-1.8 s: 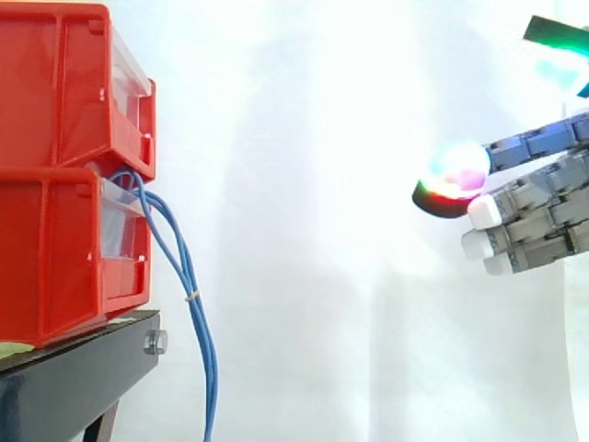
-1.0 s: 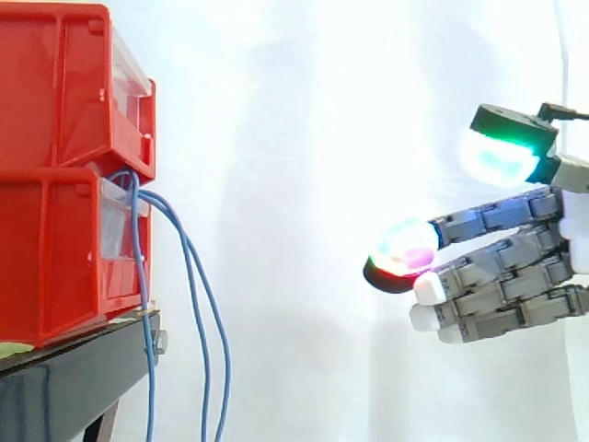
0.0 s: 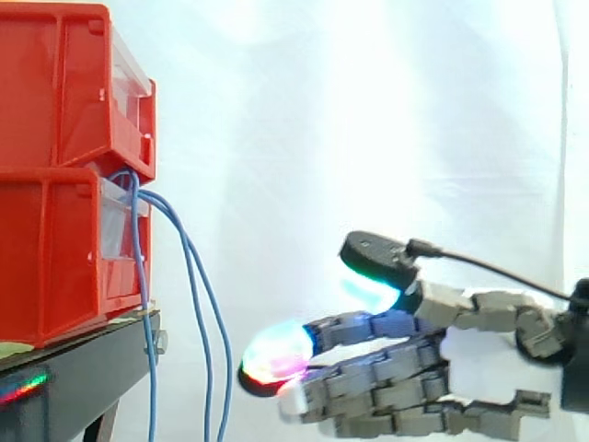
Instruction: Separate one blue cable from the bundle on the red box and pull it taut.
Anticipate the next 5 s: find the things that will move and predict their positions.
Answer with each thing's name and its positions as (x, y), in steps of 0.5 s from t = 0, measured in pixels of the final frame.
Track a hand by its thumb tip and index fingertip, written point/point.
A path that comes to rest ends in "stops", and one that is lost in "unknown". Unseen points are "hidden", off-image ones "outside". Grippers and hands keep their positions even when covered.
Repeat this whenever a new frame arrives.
blue cable: (202, 300) (202, 300) (202, 300) (204, 300) (210, 299) (217, 299) (230, 296) (252, 285) (281, 278) (292, 280) (287, 285)
blue cable: (193, 306) (193, 306) (192, 306) (193, 306) (202, 304) (212, 303) (226, 300) (250, 290) (277, 283) (288, 285) (269, 299)
blue cable with a tie: (144, 297) (144, 297) (143, 297) (144, 297) (154, 296) (164, 296) (142, 297) (139, 297) (137, 297) (179, 299) (180, 301)
clear plastic bin flap: (121, 219) (121, 219) (121, 219) (121, 219) (121, 219) (121, 219) (121, 219) (121, 219) (121, 219) (130, 220) (122, 295)
five-fingered robot hand: (353, 288)/(266, 357) (296, 268)/(207, 333) (262, 300)/(172, 366) (235, 322)/(147, 389) (239, 309)/(162, 372) (243, 296)/(176, 355) (260, 289)/(203, 346) (273, 270)/(229, 304) (305, 244)/(263, 272) (327, 259)/(279, 272) (341, 263)/(298, 291)

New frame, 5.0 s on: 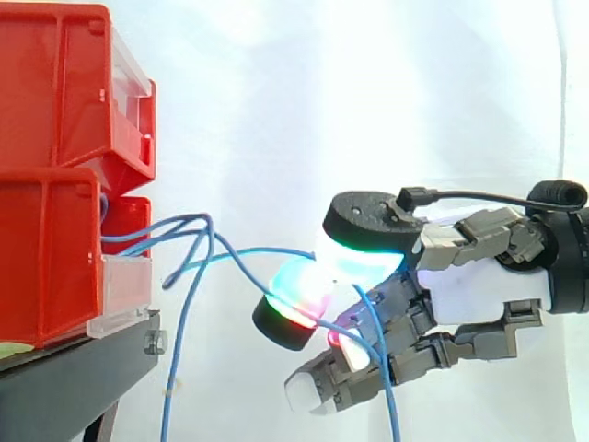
blue cable: (287, 285) (295, 285) (303, 286) (305, 297) (305, 310) (326, 304) (359, 308) (362, 305) (352, 294) (348, 287) (347, 285)
blue cable: (269, 299) (234, 305) (199, 310) (193, 311) (193, 311) (216, 304) (251, 319) (266, 331) stops
blue cable with a tie: (180, 301) (183, 308) (186, 315) (187, 317) (188, 317) (213, 310) (241, 316) (238, 318) (231, 314) stops
five-fingered robot hand: (341, 263)/(298, 291) (342, 240)/(308, 285) (343, 216)/(318, 279) (356, 242)/(337, 298) (373, 280)/(358, 323) (419, 277)/(413, 313) (477, 258)/(474, 291) (486, 229)/(479, 262) (474, 207)/(464, 240) (468, 196)/(457, 230) (466, 192)/(454, 226)

